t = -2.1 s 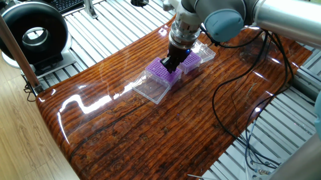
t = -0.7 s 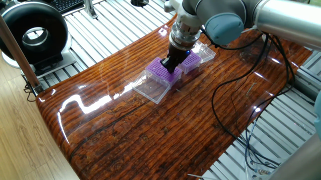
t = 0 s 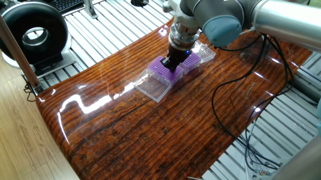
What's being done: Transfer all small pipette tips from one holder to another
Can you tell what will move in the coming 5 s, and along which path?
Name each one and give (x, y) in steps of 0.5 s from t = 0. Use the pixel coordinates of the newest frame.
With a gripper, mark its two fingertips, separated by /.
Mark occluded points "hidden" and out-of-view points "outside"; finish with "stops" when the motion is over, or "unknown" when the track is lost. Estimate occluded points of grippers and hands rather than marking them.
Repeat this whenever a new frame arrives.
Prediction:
gripper: (172, 70)/(172, 70) (172, 69)/(172, 69) (173, 68)/(173, 68) (173, 66)/(173, 66) (174, 63)/(174, 63) (175, 61)/(175, 61) (179, 55)/(179, 55) (182, 52)/(183, 52) (184, 53)/(184, 53) (185, 50)/(186, 50) (186, 48)/(187, 48)

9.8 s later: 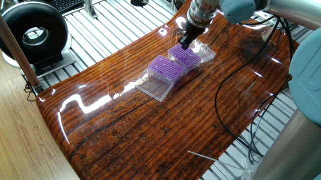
gripper: (184, 49)/(184, 49) (184, 49)/(184, 49) (183, 50)/(183, 50) (183, 53)/(186, 51) (185, 55)/(188, 53) (188, 56)/(191, 53) (189, 56)/(192, 53) (184, 58)/(188, 55) (177, 61)/(181, 58) (173, 62)/(177, 59) (170, 62)/(174, 59)

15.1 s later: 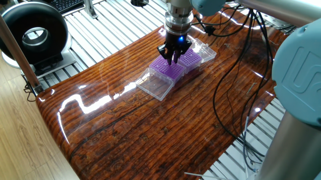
gripper: (168, 64)/(175, 62) (168, 64)/(175, 62) (169, 64)/(175, 62) (169, 64)/(175, 62) (169, 64)/(175, 62) (169, 64)/(176, 62) (167, 63)/(174, 61) (167, 62)/(173, 60) (174, 61)/(174, 61) stops

